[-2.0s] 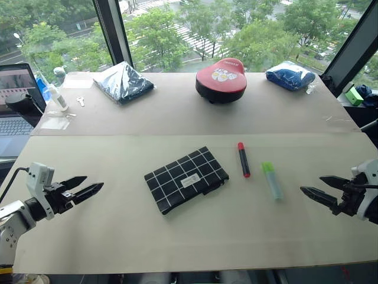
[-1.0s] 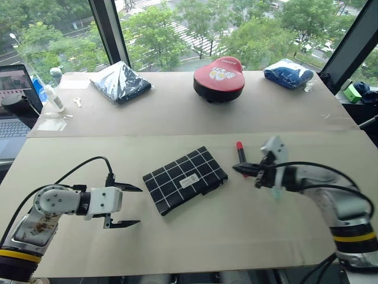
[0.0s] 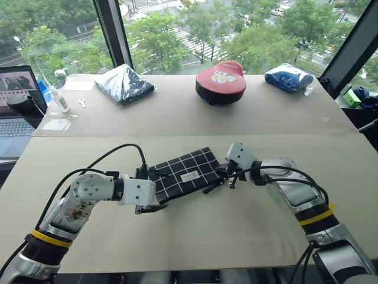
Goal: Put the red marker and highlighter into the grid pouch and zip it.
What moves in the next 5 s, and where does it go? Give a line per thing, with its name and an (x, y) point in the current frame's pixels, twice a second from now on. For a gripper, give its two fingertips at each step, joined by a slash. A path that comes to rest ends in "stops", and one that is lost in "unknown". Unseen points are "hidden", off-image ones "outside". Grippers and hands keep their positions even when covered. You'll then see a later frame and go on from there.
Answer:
black grid pouch: (187, 175) (187, 175) (188, 175) (187, 171) (183, 162) (178, 153) (187, 148) (184, 147) (184, 147) (184, 147) (188, 147)
left gripper: (169, 175)/(168, 205) (167, 175)/(167, 204) (171, 172)/(171, 199) (173, 172)/(173, 193) (172, 170)/(173, 182) (171, 168)/(172, 171) (177, 162)/(178, 164) (175, 162)/(176, 164) (174, 160)/(175, 163) stops
right gripper: (216, 167)/(214, 170) (217, 168)/(215, 170) (218, 168)/(216, 170) (222, 162)/(219, 165) (232, 147)/(225, 150) (242, 133)/(232, 136) (228, 137)/(214, 147) (218, 144)/(205, 152) (216, 143)/(204, 151) (209, 147)/(205, 149) (197, 153)/(196, 155)

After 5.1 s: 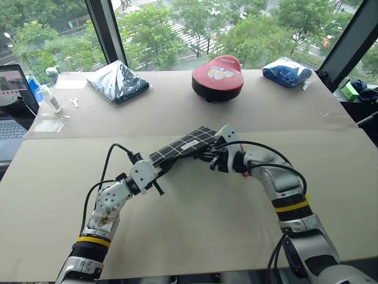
black grid pouch: (189, 147) (191, 147) (192, 146) (195, 146) stops
green highlighter: hidden hidden (273, 181) (273, 181) (273, 181) (274, 180) (265, 171) (250, 155) (238, 144) (238, 151) (241, 150)
left gripper: (175, 157)/(177, 160) (178, 157)/(179, 160) (180, 157)/(181, 159) (183, 156)/(184, 159) (186, 156)/(187, 158) (185, 157)/(186, 159) stops
right gripper: (195, 154)/(193, 156) (191, 160)/(187, 165) (196, 156)/(188, 166) (240, 160)/(229, 168) (282, 168)/(264, 172) (281, 175)/(265, 179) (268, 167)/(257, 172) (250, 150)/(244, 158) (236, 138)/(233, 149) (238, 145)/(234, 155) (241, 144)/(235, 154)

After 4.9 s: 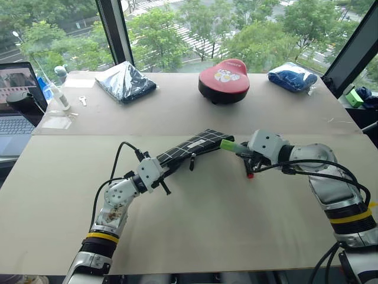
red and black marker: (244, 160) (244, 160) (244, 160) (244, 160) (244, 160) (244, 160) (244, 160) (244, 160) (247, 160) (251, 154) (247, 144)
green highlighter: (240, 150) (242, 149) (240, 151) (233, 155) (223, 150) hidden hidden hidden hidden hidden hidden
left gripper: (182, 158)/(184, 160) (182, 158)/(184, 160) (182, 157)/(184, 160) (183, 159)/(184, 162) (188, 167)/(189, 170) (188, 167)/(189, 170) (189, 165)/(190, 168) (187, 159)/(189, 161) (186, 156)/(187, 159) stops
right gripper: (240, 144)/(235, 154) (243, 143)/(237, 153) (241, 145)/(235, 155) (235, 149)/(229, 159) (225, 147)/(220, 156) (207, 149)/(205, 159) (210, 146)/(207, 157) (239, 140)/(231, 155) (252, 157)/(241, 164) (251, 153)/(242, 158) (249, 143)/(246, 148)

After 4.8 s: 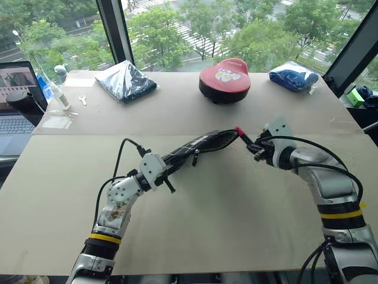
black grid pouch: (200, 147) (201, 147) (202, 148) (204, 148) (206, 148) (207, 147) (208, 148) (207, 148) (207, 148) (211, 150) (213, 150)
right gripper: (251, 144)/(246, 147) (247, 142)/(245, 149) (236, 143)/(235, 151) (224, 144)/(223, 153) (213, 144)/(211, 154) (223, 154)/(217, 169) (210, 167)/(202, 178) (198, 156)/(192, 166) (198, 159)/(195, 163) (234, 156)/(232, 158) (249, 157)/(244, 164)

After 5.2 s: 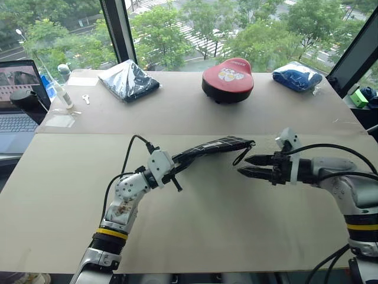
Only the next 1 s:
black grid pouch: (213, 149) (216, 165) (216, 173)
left gripper: (194, 157)/(196, 159) (194, 165)/(195, 168) (191, 159)/(196, 182)
right gripper: (244, 159)/(237, 170) (285, 169)/(278, 181) (286, 164)/(277, 175)

